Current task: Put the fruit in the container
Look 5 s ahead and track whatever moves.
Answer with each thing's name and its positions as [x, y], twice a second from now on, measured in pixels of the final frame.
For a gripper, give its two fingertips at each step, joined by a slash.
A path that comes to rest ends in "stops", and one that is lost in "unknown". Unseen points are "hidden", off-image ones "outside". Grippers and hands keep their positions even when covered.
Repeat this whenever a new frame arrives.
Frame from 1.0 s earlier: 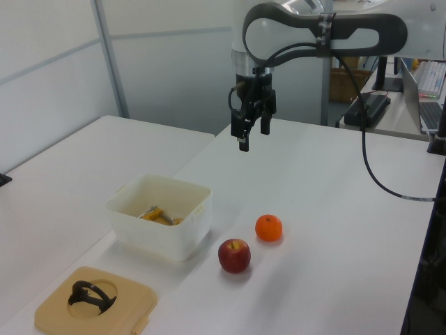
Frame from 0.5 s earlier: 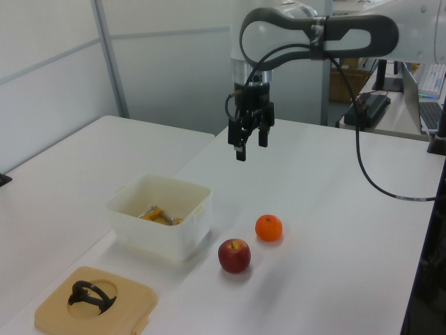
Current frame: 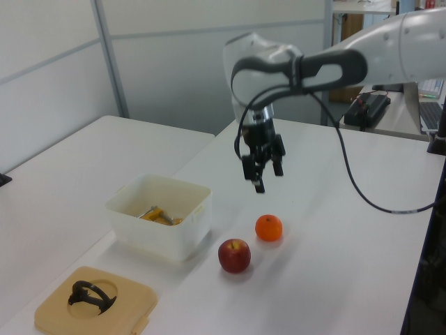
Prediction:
orange: [268, 228] [268, 227] [268, 226] [269, 226] [269, 225] [242, 186] [200, 167] [182, 191] [184, 220] stops
red apple: [234, 255] [234, 255] [234, 255] [234, 255] [234, 255] [234, 255] [234, 255] [234, 255] [234, 255] [235, 255] [225, 238]
gripper: [279, 177]/[261, 192] [287, 205]/[271, 222] [282, 215]/[265, 232] [279, 216]/[262, 233] [277, 221]/[262, 235] [250, 182]/[235, 196] [203, 151]/[183, 162] [191, 171]/[167, 184] [219, 209]/[198, 232] [242, 239]/[229, 265] [243, 238]/[232, 261]

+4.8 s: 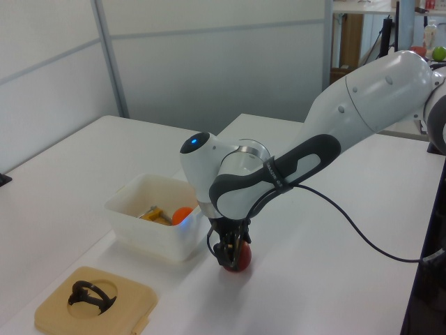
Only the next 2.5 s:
red apple: [236, 255] [211, 217] [181, 192] [168, 200] [157, 225] [157, 227]
gripper: [246, 243]/[234, 268] [229, 210]/[216, 232] [192, 182]/[175, 201] [182, 179]/[163, 196] [199, 170]/[177, 188] [245, 164]/[221, 180]

